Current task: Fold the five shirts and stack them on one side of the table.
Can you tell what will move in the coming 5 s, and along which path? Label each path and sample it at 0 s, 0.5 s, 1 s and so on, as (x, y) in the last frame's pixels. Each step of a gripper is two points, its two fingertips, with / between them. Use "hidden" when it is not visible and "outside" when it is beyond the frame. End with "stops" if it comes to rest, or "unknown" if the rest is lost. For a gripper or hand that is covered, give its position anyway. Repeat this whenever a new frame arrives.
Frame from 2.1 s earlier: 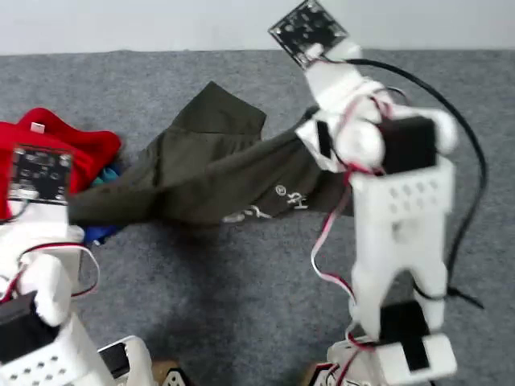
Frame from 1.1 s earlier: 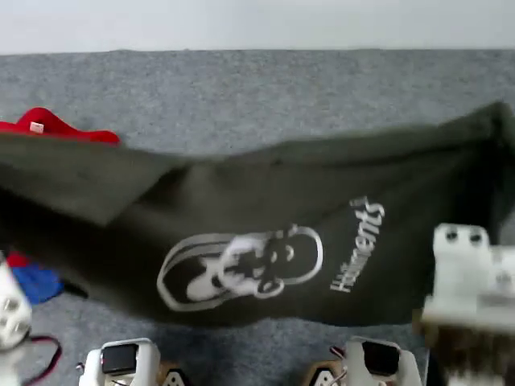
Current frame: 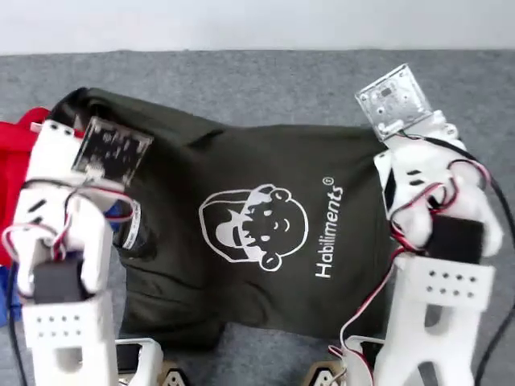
dark olive green T-shirt: (240, 220) (253, 193) (252, 206) (252, 218) (255, 230) (257, 240) stops
left gripper: (71, 98)/(79, 94) (111, 44)/(119, 43) (139, 76)/(145, 77) (160, 113)/(165, 117) (156, 177)/(160, 181) (149, 229)/(155, 234) (131, 229)/(148, 241) (152, 218)/(172, 230) (165, 222)/(187, 235) (166, 252)/(187, 264) (167, 278)/(185, 291)
right gripper: (402, 146)/(410, 144) (402, 95)/(410, 93) (385, 124)/(392, 122) (372, 157)/(378, 155) (375, 203)/(380, 201) (376, 241)/(384, 238) (372, 249)/(391, 241) (352, 221)/(373, 214) (343, 205)/(365, 198) (352, 206)/(373, 200) (360, 205)/(381, 200)

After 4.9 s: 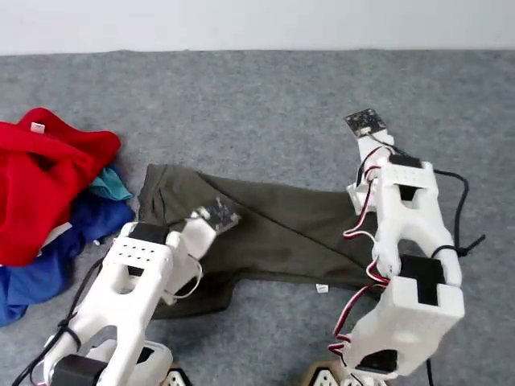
left gripper: (167, 275)/(187, 288) (169, 269)/(188, 282) (172, 249)/(193, 261) (170, 269)/(190, 281) (166, 263)/(185, 275) (166, 250)/(184, 261) (165, 257)/(181, 268) (142, 246)/(161, 257) (113, 243)/(131, 248) (97, 241)/(113, 244) (97, 241)/(113, 244)
right gripper: (359, 207)/(380, 202) (356, 204)/(377, 199) (348, 204)/(369, 199) (348, 209)/(368, 204) (346, 206)/(366, 201) (338, 203)/(358, 198) (345, 200)/(365, 195) (322, 205)/(340, 198) (255, 245)/(265, 233) (206, 275)/(212, 261) (193, 285)/(200, 271)

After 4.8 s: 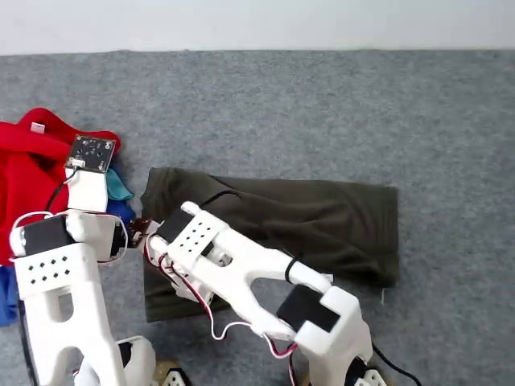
left gripper: (97, 241)/(113, 244) (97, 241)/(113, 244) (96, 241)/(112, 244) (96, 241)/(112, 244) (96, 241)/(112, 244) (96, 241)/(112, 244) (96, 241)/(112, 244) (96, 241)/(112, 244) (65, 244)/(81, 245) (27, 248)/(43, 247) (5, 263)/(20, 261)
right gripper: (193, 285)/(200, 272) (193, 284)/(200, 270) (190, 274)/(197, 260) (190, 269)/(197, 255) (193, 269)/(201, 255) (195, 269)/(202, 256) (196, 271)/(203, 257) (185, 290)/(191, 277) (177, 296)/(182, 282) (170, 297)/(176, 283) (162, 313)/(168, 298)

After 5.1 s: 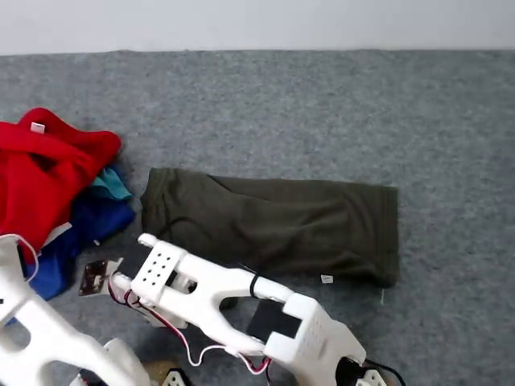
dark olive green T-shirt: (257, 235) (257, 236) (258, 236) (263, 231) (267, 227) stops
left gripper: (2, 267)/(16, 264) (2, 267)/(16, 264) (2, 267)/(16, 264) (3, 267)/(17, 263) (4, 266)/(19, 263) (6, 265)/(21, 262) (6, 265)/(21, 262) (6, 265)/(21, 262) (8, 267)/(23, 263) (29, 271)/(44, 269) (56, 276)/(72, 274)
right gripper: (160, 317)/(166, 302) (165, 314)/(167, 308) (167, 299)/(169, 294) (174, 258)/(177, 252) (183, 220)/(186, 215) (187, 205)/(191, 201) (171, 216)/(176, 209) (186, 207)/(194, 197) (200, 215)/(211, 202) (250, 221)/(265, 210) (309, 230)/(327, 222)

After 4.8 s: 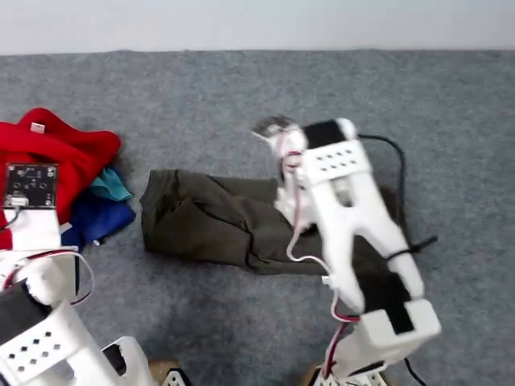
left gripper: (55, 275)/(71, 273) (58, 277)/(74, 276) (60, 279)/(76, 278) (60, 280)/(76, 278) (60, 280)/(76, 278) (62, 281)/(78, 280) (63, 282)/(80, 281) (63, 281)/(79, 281) (63, 281)/(79, 281) (64, 281)/(80, 281) (106, 267)/(121, 272)
right gripper: (290, 217)/(307, 208) (337, 249)/(356, 242) (360, 262)/(379, 256) (369, 242)/(389, 237) (370, 218)/(390, 215) (371, 206)/(391, 203) (370, 187)/(390, 184) (372, 183)/(392, 179) (370, 240)/(389, 237) (377, 238)/(397, 236) (375, 236)/(392, 236)

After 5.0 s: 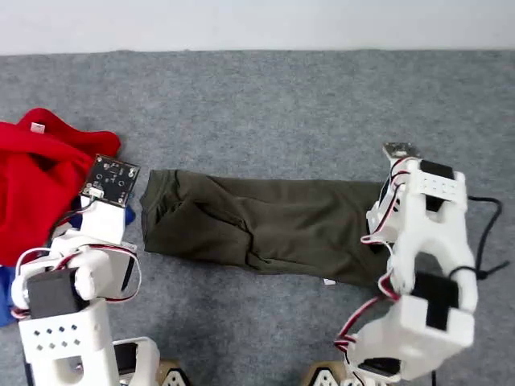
dark olive green T-shirt: (270, 226) (270, 225) (303, 226) (333, 229) (327, 228) (303, 225) (280, 223) (275, 222) stops
left gripper: (106, 267)/(121, 272) (106, 267)/(121, 272) (106, 267)/(121, 272) (106, 267)/(121, 272) (107, 267)/(122, 272) (108, 267)/(123, 272) (108, 267)/(124, 272) (109, 267)/(124, 272) (77, 269)/(93, 270) (58, 276)/(74, 274) (58, 276)/(74, 274)
right gripper: (375, 236)/(392, 236) (369, 233)/(376, 232) (413, 230)/(418, 231) (447, 227)/(452, 230) (406, 223)/(411, 224) (325, 216)/(330, 215) (243, 210)/(248, 206) (257, 187)/(270, 181) (286, 195)/(303, 189) (240, 181)/(255, 173) (243, 177)/(254, 170)

